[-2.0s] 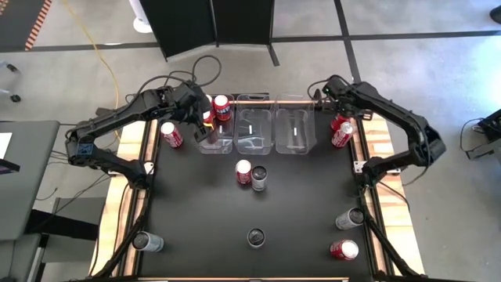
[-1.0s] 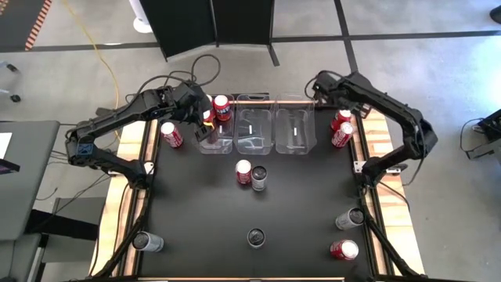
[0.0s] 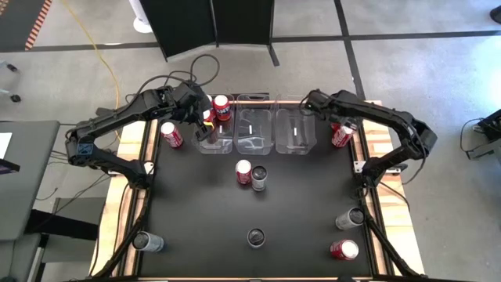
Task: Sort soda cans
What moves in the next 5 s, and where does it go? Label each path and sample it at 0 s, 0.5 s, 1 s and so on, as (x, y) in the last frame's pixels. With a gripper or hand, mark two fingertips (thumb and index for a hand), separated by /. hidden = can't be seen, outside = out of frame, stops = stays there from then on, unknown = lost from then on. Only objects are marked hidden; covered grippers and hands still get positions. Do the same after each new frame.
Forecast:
robot's left gripper: (206, 109)/(214, 125) (206, 109)/(214, 125) (206, 108)/(214, 125) (206, 108)/(214, 124) (204, 106)/(213, 121) (204, 106)/(213, 121) (204, 106)/(213, 120) (200, 102)/(210, 115) (200, 102)/(210, 116) (198, 103)/(208, 118) (195, 105)/(205, 118)
robot's right gripper: (333, 111)/(346, 118) (337, 111)/(354, 121) (335, 110)/(351, 120) (336, 112)/(350, 120) (336, 114)/(348, 119) (337, 115)/(352, 122) (337, 116)/(352, 123) (335, 114)/(351, 119) (341, 113)/(356, 119) (340, 117)/(356, 124) (342, 111)/(359, 117)

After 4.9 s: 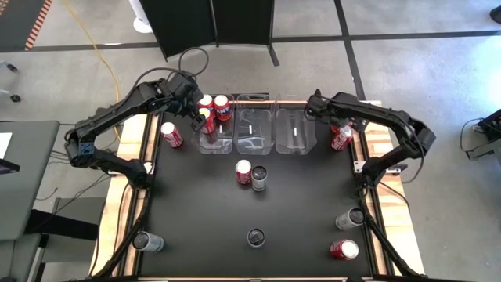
red Coca-Cola can: (341, 123) (340, 122) (339, 122) (340, 122) (341, 123) (341, 123) (338, 122) (333, 117) (328, 113) (303, 111) (264, 111)
robot's left gripper: (195, 104)/(205, 118) (194, 105)/(205, 118) (194, 105)/(205, 118) (194, 106)/(204, 119) (195, 105)/(205, 119) (195, 104)/(205, 118) (197, 104)/(207, 117) (196, 104)/(207, 117) (196, 104)/(207, 117) (195, 102)/(206, 115) (178, 97)/(192, 108)
robot's right gripper: (342, 111)/(358, 119) (340, 111)/(356, 117) (345, 115)/(362, 123) (340, 112)/(357, 121) (339, 109)/(356, 117) (337, 115)/(355, 123) (338, 114)/(353, 121) (337, 117)/(350, 121) (331, 106)/(345, 110) (307, 85)/(321, 85) (252, 87)/(265, 82)

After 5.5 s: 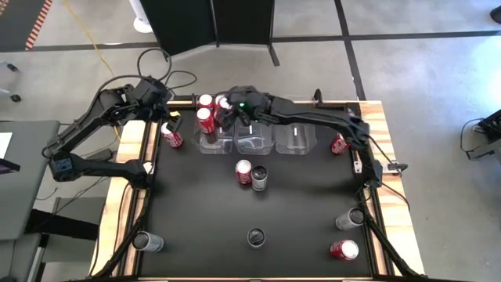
red Coca-Cola can: (225, 110) (223, 118) stops
maroon Dr Pepper can: (171, 135) (171, 135) (171, 135) (171, 135) (172, 135) (172, 135) (172, 136) (172, 135) (179, 110) (211, 108) (244, 107)
robot's left gripper: (166, 107)/(180, 117) (165, 107)/(180, 117) (165, 107)/(180, 118) (167, 108)/(181, 119) (163, 125)/(178, 134) (157, 126)/(175, 133) (163, 129)/(181, 135) (164, 130)/(178, 134) (167, 104)/(182, 109) (199, 94)/(211, 103) (236, 95)/(245, 107)
robot's right gripper: (219, 107)/(229, 97) (213, 123)/(221, 112) (213, 122)/(221, 111) (213, 119)/(226, 106) (217, 115)/(231, 101) (226, 127)/(240, 111) (234, 131)/(246, 114) (246, 130)/(258, 113) (271, 118)/(284, 101) (291, 115)/(307, 103) (304, 116)/(322, 108)

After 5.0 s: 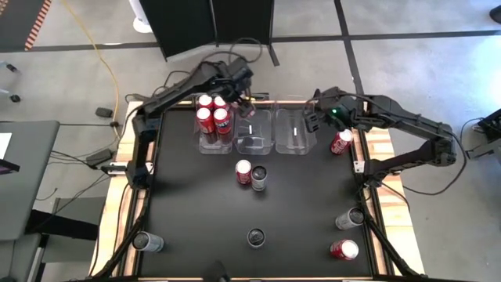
maroon Dr Pepper can: (243, 172) (243, 172) (243, 172) (243, 172) (243, 172) (243, 172) (243, 172) (243, 172) (243, 172) (243, 169) (247, 147)
hand on the left: outside (233, 280)/(222, 266) (233, 279)/(223, 259) (229, 279)/(219, 257) (217, 280)/(207, 266) outside outside outside outside outside outside
robot's left gripper: (236, 95)/(245, 107) (244, 102)/(251, 114) (244, 101)/(250, 114) (240, 97)/(250, 111) (236, 86)/(248, 101) (230, 84)/(243, 99) (231, 132)/(237, 151) (246, 154)/(243, 174) (250, 159)/(247, 177) (247, 161)/(245, 175) (248, 142)/(246, 158)
robot's right gripper: (304, 116)/(322, 108) (302, 118)/(320, 111) (302, 117)/(320, 110) (300, 112)/(319, 107) (299, 117)/(317, 110) (294, 117)/(313, 110) (287, 113)/(303, 102) (287, 112)/(302, 100) (285, 117)/(300, 106) (284, 122)/(299, 111) (284, 127)/(299, 116)

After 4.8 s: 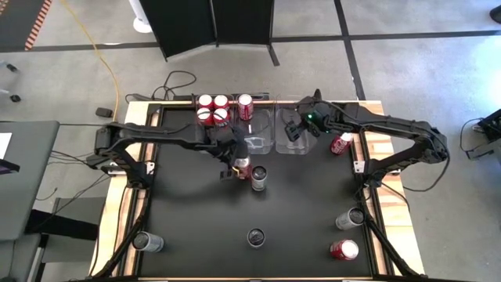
maroon Dr Pepper can: (341, 142) (341, 142) (341, 142) (341, 142) (341, 142) (341, 142) (341, 142) (341, 142) (342, 142) (339, 138) (335, 132)
maroon Dr Pepper can: (243, 167) (253, 118) (261, 109) stops
hand on the left: outside outside (232, 272)/(240, 254) (229, 268)/(238, 248) (226, 265)/(235, 242) (222, 271)/(224, 247) (221, 280)/(216, 262) (223, 280)/(216, 269) outside outside outside
robot's left gripper: (244, 157)/(243, 171) (253, 111)/(254, 126) (263, 98)/(265, 111) (262, 100)/(263, 113) (259, 94)/(263, 110) (254, 72)/(260, 89) (249, 64)/(258, 82) (251, 72)/(259, 89) (247, 89)/(254, 106) (240, 102)/(247, 119) (231, 100)/(239, 117)
robot's right gripper: (285, 124)/(300, 113) (286, 128)/(301, 117) (292, 134)/(308, 123) (294, 134)/(309, 124) (294, 131)/(311, 123) (299, 128)/(317, 122) (327, 133)/(348, 132) (339, 139)/(359, 140) (337, 133)/(357, 137) (331, 140)/(347, 143) (327, 128)/(342, 129)

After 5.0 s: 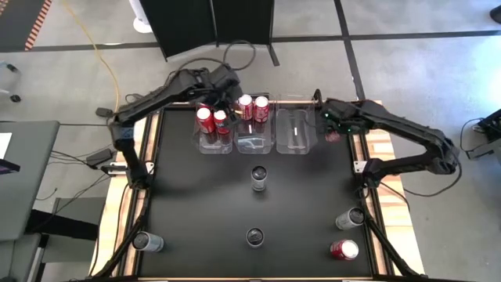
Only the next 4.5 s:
maroon Dr Pepper can: (335, 132) (278, 98) (250, 120) (245, 120) stops
robot's left gripper: (231, 100)/(239, 117) (203, 98)/(213, 115) (187, 118)/(200, 132) (190, 123)/(204, 135) (190, 123)/(204, 135) (186, 134)/(200, 147) (199, 134)/(212, 146) (228, 125)/(240, 135) (245, 127)/(251, 139) (243, 169)/(244, 179)
robot's right gripper: (327, 128)/(342, 129) (273, 102)/(285, 95) (246, 126)/(256, 115) (243, 130)/(252, 119) (238, 124)/(248, 112) (230, 117)/(241, 105) (231, 117)/(236, 103) (257, 113)/(259, 108) (282, 127)/(282, 126) (293, 161)/(293, 160)

